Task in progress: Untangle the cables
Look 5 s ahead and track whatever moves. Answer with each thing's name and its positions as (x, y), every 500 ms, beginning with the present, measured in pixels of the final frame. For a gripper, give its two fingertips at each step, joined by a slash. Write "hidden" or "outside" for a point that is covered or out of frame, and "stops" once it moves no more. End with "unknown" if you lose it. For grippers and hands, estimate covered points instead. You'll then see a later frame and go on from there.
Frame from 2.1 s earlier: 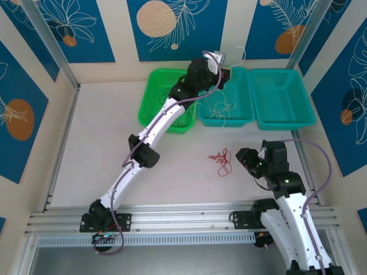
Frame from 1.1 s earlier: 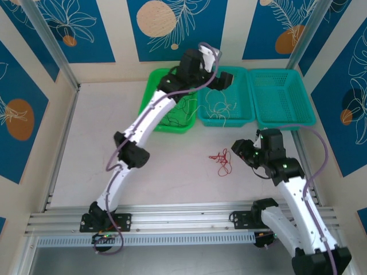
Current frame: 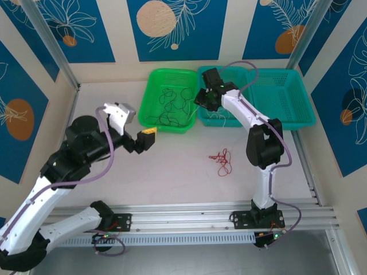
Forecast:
white cables: (214, 109) (214, 109) (214, 108) (214, 108) (214, 108) (214, 107) (214, 107) (214, 106) (215, 105) (217, 104) (219, 104)
robot's left gripper: (137, 112)/(156, 127) (135, 123)/(154, 136) (134, 123)/(154, 136) (133, 124)/(153, 136) (128, 127)/(149, 139) (128, 133)/(148, 145) (128, 133)/(148, 146) stops
robot's right gripper: (198, 102)/(205, 105) (197, 107)/(200, 108) (198, 106)/(199, 106) (218, 103)/(219, 103) (194, 104)/(200, 104) (192, 107)/(197, 106) (193, 112)/(198, 111) (198, 111)/(198, 111) (200, 109)/(200, 109) (219, 91)/(219, 91) (242, 91)/(243, 91)

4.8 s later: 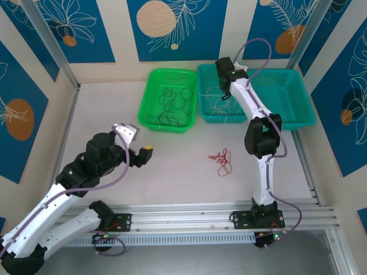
red cable: (224, 163) (224, 163) (224, 163) (223, 163) (222, 163) (210, 158) (195, 158) (193, 150) (189, 145) (184, 141) (182, 140)
red cable: (219, 158) (219, 158) (219, 158) (218, 158) (218, 158) (207, 161) (195, 167) (188, 163) (181, 162) (175, 162) (174, 162)
robot's left gripper: (129, 134)/(150, 146) (132, 133)/(152, 145) (136, 133)/(155, 144) (160, 146)/(172, 157) (165, 148)/(176, 158) (168, 151)/(180, 155) (180, 154)/(190, 158) (184, 155)/(184, 155) (169, 158)/(169, 158) (174, 141)/(174, 141) (169, 138)/(169, 138)
robot's right gripper: (240, 89)/(240, 89) (234, 93)/(234, 93) (221, 93)/(229, 94) (228, 136)/(239, 140) (223, 154)/(226, 155) (213, 144)/(213, 144) (194, 145)/(194, 145) (201, 142)/(201, 142) (227, 142)/(232, 147) (180, 159)/(190, 161) (183, 148)/(191, 148)

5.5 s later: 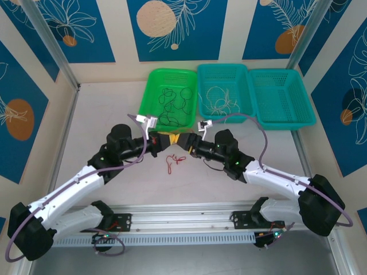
red cable: (181, 139) (191, 127) (264, 102) (270, 97) stops
red cable: (174, 162) (174, 162) (174, 162) (174, 162) (174, 162) (174, 162) (178, 164) (198, 143) (247, 113) (270, 110) (278, 103)
robot's left gripper: (174, 137)/(174, 137) (173, 136)/(178, 140) (162, 141)/(169, 150) (160, 145)/(169, 153) (150, 147)/(162, 154) (140, 161)/(153, 166) (142, 162)/(154, 167) (160, 156)/(168, 164) (168, 147)/(176, 157) (159, 145)/(172, 153) (121, 133)/(142, 136)
robot's right gripper: (174, 138)/(179, 142) (186, 128)/(187, 128) (270, 96)/(270, 97) (271, 89)/(275, 102) (222, 110)/(231, 117) (169, 154)/(181, 151) (174, 156)/(175, 156) (192, 135)/(192, 136) (263, 101)/(263, 101) (273, 91)/(279, 100) (248, 125)/(259, 131)

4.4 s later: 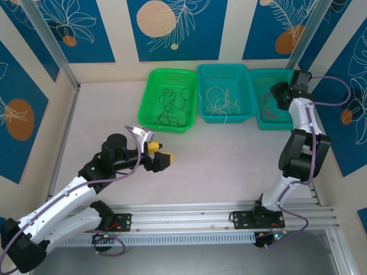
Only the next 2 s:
red cable: (268, 112) (278, 103) stops
robot's left gripper: (163, 146)/(174, 155) (128, 134)/(149, 138) (109, 135)/(130, 137) (106, 134)/(126, 135) (108, 132)/(127, 132)
robot's right gripper: (274, 90)/(279, 98) (253, 117)/(262, 123) (240, 136)/(258, 139) (234, 129)/(253, 130) (234, 129)/(253, 130)

